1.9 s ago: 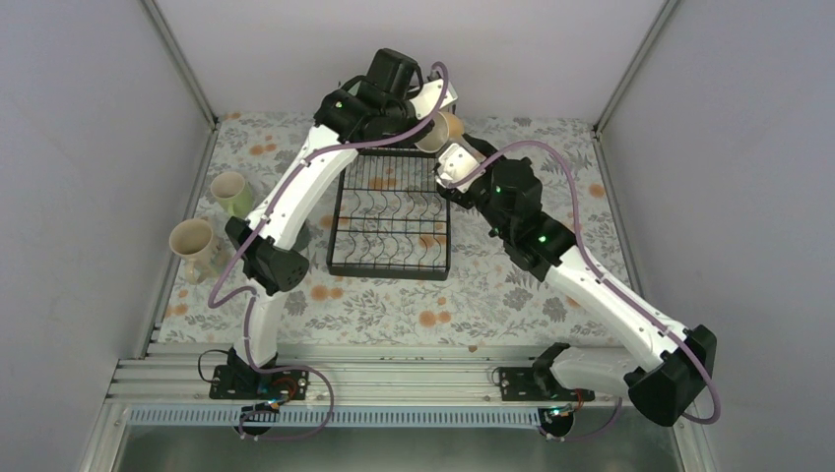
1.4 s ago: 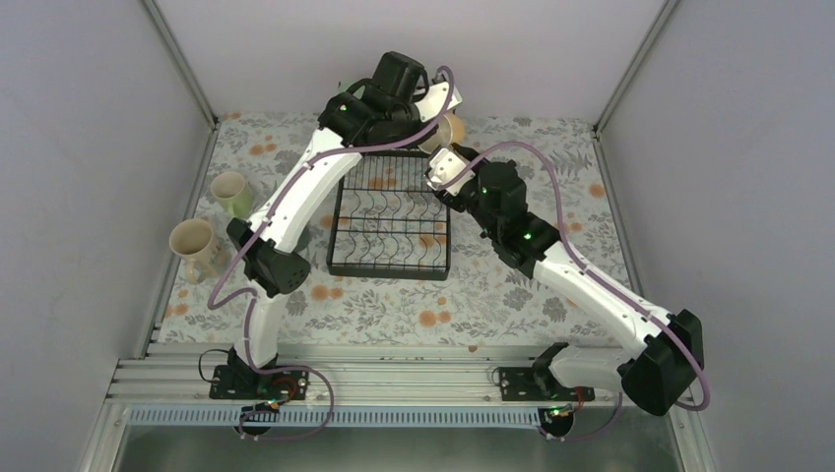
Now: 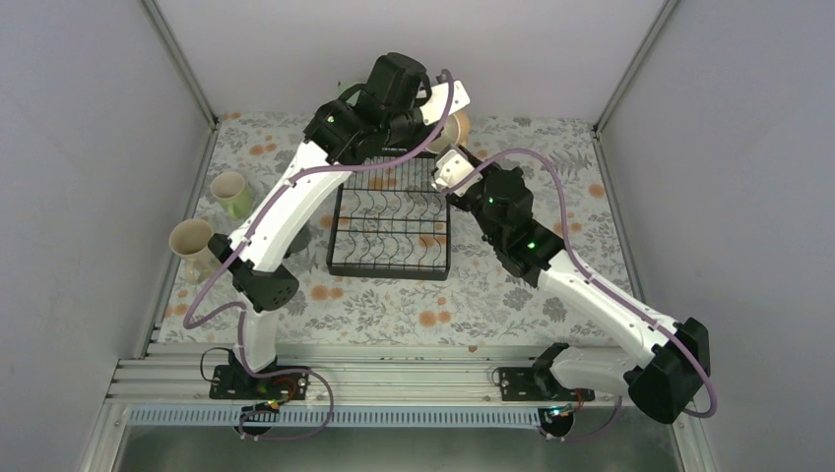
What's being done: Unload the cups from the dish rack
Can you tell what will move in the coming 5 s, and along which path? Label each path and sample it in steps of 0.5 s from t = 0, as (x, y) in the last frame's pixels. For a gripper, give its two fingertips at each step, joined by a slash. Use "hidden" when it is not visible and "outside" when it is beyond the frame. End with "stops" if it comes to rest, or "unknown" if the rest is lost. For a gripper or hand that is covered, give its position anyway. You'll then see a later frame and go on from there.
yellow mug: (449, 132) (449, 134) (472, 125) (502, 113) (494, 120) (485, 136) (485, 149) (485, 152) stops
robot's left gripper: (435, 109)/(437, 112) (434, 96)/(452, 135) (363, 46)/(397, 92) (266, 73)/(315, 112) (248, 106)/(300, 137) (247, 108)/(300, 137) (256, 105)/(307, 134) (259, 100)/(310, 129) (267, 98)/(316, 128) (289, 68)/(334, 102) (324, 55)/(359, 91)
robot's right gripper: (453, 156)/(460, 149) (454, 161)/(459, 157) (483, 149)/(488, 145) (507, 134)/(512, 132) (496, 133)/(500, 132) (488, 148)/(492, 148) (489, 159)/(493, 159) (490, 161)/(493, 161) (488, 166)/(504, 162) (493, 149)/(519, 141) (487, 148)/(521, 130)

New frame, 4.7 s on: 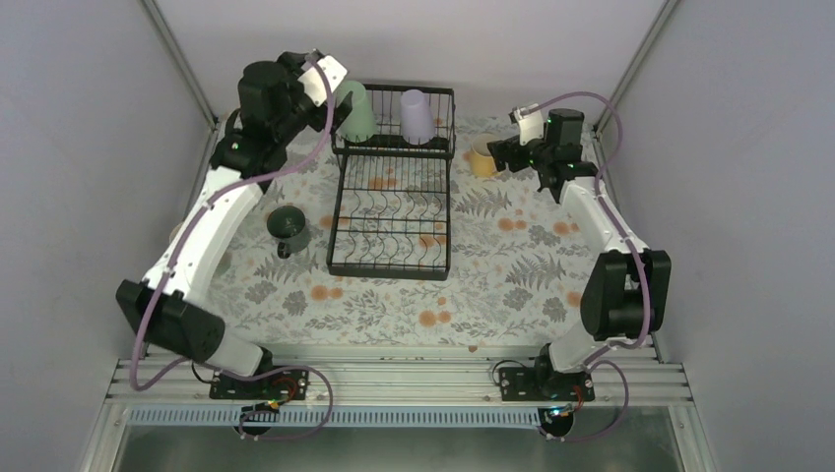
mint green tumbler: (355, 112) (355, 112) (355, 112) (356, 112) (359, 118) (364, 128) (382, 128) (392, 128) (407, 123) (454, 112) (540, 100)
robot's left gripper: (308, 57)/(349, 93) (340, 72)/(368, 107) (343, 88)/(369, 121) (351, 91)/(366, 111) (338, 80)/(357, 104) (347, 101)/(363, 126) (364, 106)/(379, 134) (374, 109)/(387, 138) (384, 114)/(396, 151) (360, 108)/(382, 156) (292, 67)/(336, 112)
robot's right gripper: (489, 145)/(523, 132) (486, 150)/(520, 131) (485, 155)/(518, 135) (485, 155)/(518, 135) (475, 146)/(503, 123) (457, 134)/(453, 124) (419, 142)/(409, 132) (411, 146)/(399, 136) (410, 140)/(407, 137) (475, 109)/(474, 108) (538, 81)/(538, 81)

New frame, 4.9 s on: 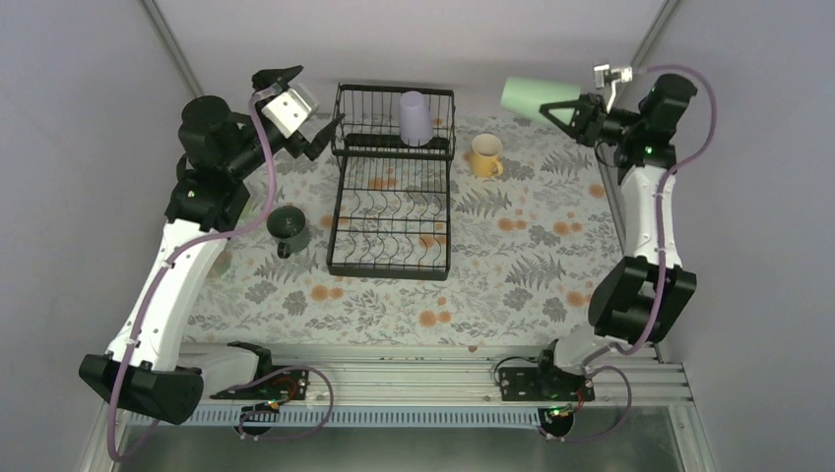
mint green tumbler: (540, 100) hidden hidden hidden hidden (549, 179) stops
robot's left gripper: (302, 69)/(342, 115) (254, 63)/(307, 101) (275, 98)/(315, 137) (283, 119)/(319, 158) (287, 120)/(323, 158) (288, 117)/(324, 155) (292, 119)/(328, 156) (305, 115)/(340, 150) (367, 81)/(394, 114) (411, 85)/(430, 111) (419, 100)/(432, 118)
robot's right gripper: (541, 106)/(541, 105) (549, 105)/(550, 105) (556, 160)/(558, 160) (549, 178)/(551, 178) (547, 182)/(548, 182) (543, 187)/(546, 186) (533, 182)/(547, 178) (507, 147)/(539, 129) (496, 127)/(536, 107) (491, 144)/(529, 124) (489, 148)/(527, 127)

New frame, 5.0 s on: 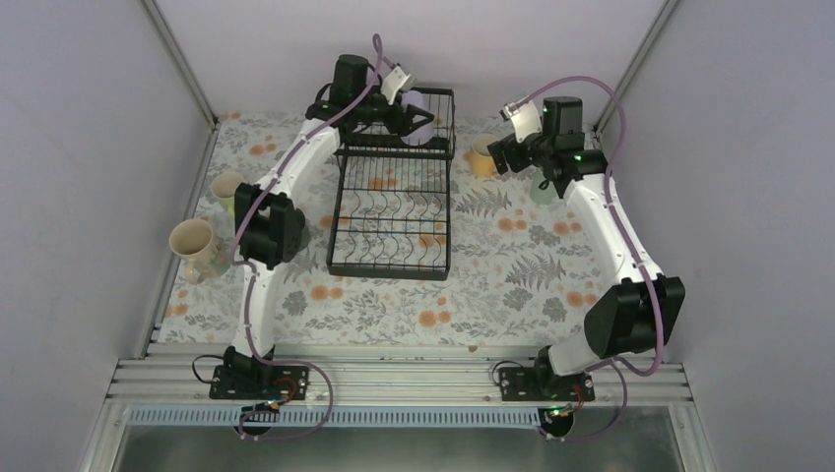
lavender tumbler: (415, 117) (410, 115) (398, 121) (388, 128) (403, 128) (409, 132) (416, 138) (452, 91) (481, 139) (509, 192) (517, 218)
robot's left gripper: (420, 101)/(432, 117) (414, 96)/(427, 113) (391, 74)/(403, 104) (393, 100)/(402, 130) (407, 101)/(414, 134) (412, 107)/(417, 141) (417, 118)/(422, 156) (385, 94)/(405, 145) (284, 78)/(327, 121) (220, 147)/(269, 178) (225, 162)/(275, 187)
robot's right gripper: (489, 148)/(527, 127) (486, 140)/(524, 118) (455, 127)/(463, 105) (457, 132)/(449, 119) (441, 146)/(429, 131) (430, 148)/(422, 139) (426, 143)/(424, 141) (458, 98)/(458, 97) (509, 160)/(510, 159) (513, 221)/(514, 220) (501, 224)/(513, 216)

